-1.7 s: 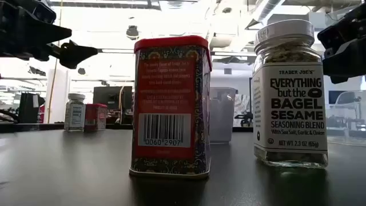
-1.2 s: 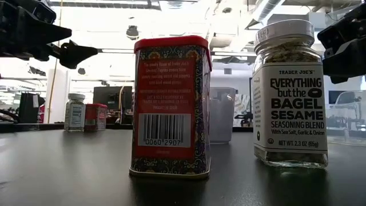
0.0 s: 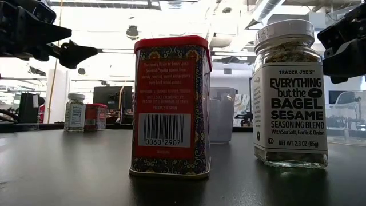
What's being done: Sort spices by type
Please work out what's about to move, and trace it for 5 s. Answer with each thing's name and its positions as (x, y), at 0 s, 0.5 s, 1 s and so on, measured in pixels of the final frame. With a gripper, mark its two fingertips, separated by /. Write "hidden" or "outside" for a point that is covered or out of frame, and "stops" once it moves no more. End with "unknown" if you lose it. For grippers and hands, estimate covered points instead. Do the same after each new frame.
robot's left gripper: (95, 62)/(70, 49) (95, 62)/(70, 49) (95, 64)/(71, 47) (95, 64)/(72, 47) (98, 59)/(80, 42) (98, 59)/(85, 39) (99, 59)/(87, 42) (96, 63)/(95, 50) (99, 58)/(104, 45) (104, 56)/(117, 51) (98, 86)/(117, 83)

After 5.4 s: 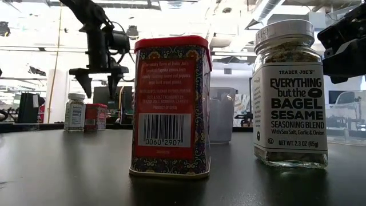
red paprika tin: (95, 117) (95, 117) (95, 117) (95, 117) (95, 117) (95, 117) (113, 101) (124, 96) hidden (184, 35) hidden
robot's left gripper: (91, 98)/(112, 98) (88, 107)/(109, 108) (87, 110)/(105, 111) (87, 110)/(102, 110) (88, 110)/(101, 110) (91, 108)/(104, 108) (111, 93)/(121, 91) (120, 91)/(124, 90) (142, 74)/(144, 71) (175, 36)/(176, 28) (187, 62)/(183, 55)

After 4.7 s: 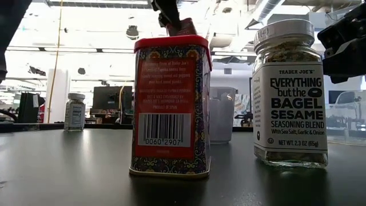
robot's left gripper: (179, 39)/(178, 30) (188, 78)/(184, 73) (185, 100)/(183, 97) (186, 106)/(184, 104) (187, 106)/(185, 104) (187, 106)/(185, 104) (187, 106)/(185, 104) (187, 106)/(185, 104) (186, 105)/(186, 103) (190, 93)/(189, 90) (194, 93)/(194, 93)

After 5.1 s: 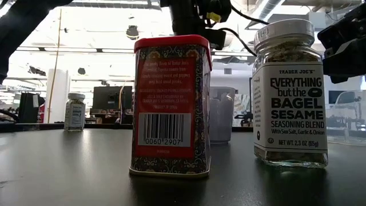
robot's left gripper: (195, 93)/(194, 93) (198, 94)/(197, 94) (198, 93)/(197, 94) (191, 86)/(191, 86) (185, 83)/(182, 78) (198, 89)/(197, 88) (196, 100)/(195, 99) (196, 107)/(196, 107) (196, 107)/(196, 107) (200, 107)/(199, 107) (202, 94)/(202, 93)

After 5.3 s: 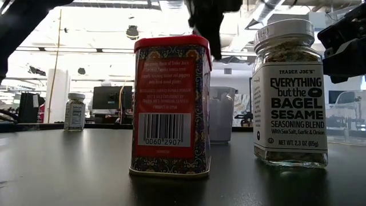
robot's left gripper: (218, 60)/(218, 58) (197, 56)/(198, 54) (208, 49)/(209, 45) (215, 49)/(217, 41) (201, 33)/(195, 23) (149, 40)/(144, 33) (106, 34)/(100, 23) (97, 37)/(93, 24) (94, 42)/(88, 31) (93, 44)/(87, 33) (92, 45)/(86, 35)
robot's right gripper: (305, 72)/(283, 82) (305, 73)/(283, 82) (305, 72)/(283, 82) (305, 73)/(283, 82) (305, 72)/(283, 82) (305, 73)/(283, 82) (305, 73)/(283, 82) (304, 74)/(281, 78) (302, 67)/(282, 81) (299, 66)/(280, 79) (275, 45)/(271, 59)

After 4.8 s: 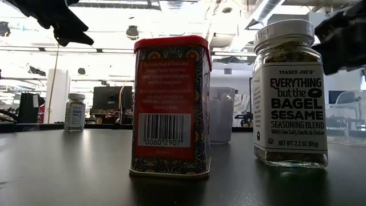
white-lidded seasoning jar: hidden hidden hidden hidden hidden hidden hidden hidden (283, 23) (323, 55) (320, 91)
robot's left gripper: (93, 44)/(87, 33) (94, 41)/(87, 32) (93, 43)/(86, 34) (89, 48)/(81, 39) stops
robot's right gripper: (287, 53)/(275, 68) (249, 41)/(254, 56) (215, 76)/(229, 83) (207, 94)/(220, 97) (209, 105)/(220, 106) (207, 108)/(216, 109) (214, 109)/(219, 110) (226, 84)/(231, 86) (272, 21)/(272, 28) (338, 49)/(328, 54) (321, 89)/(311, 91)

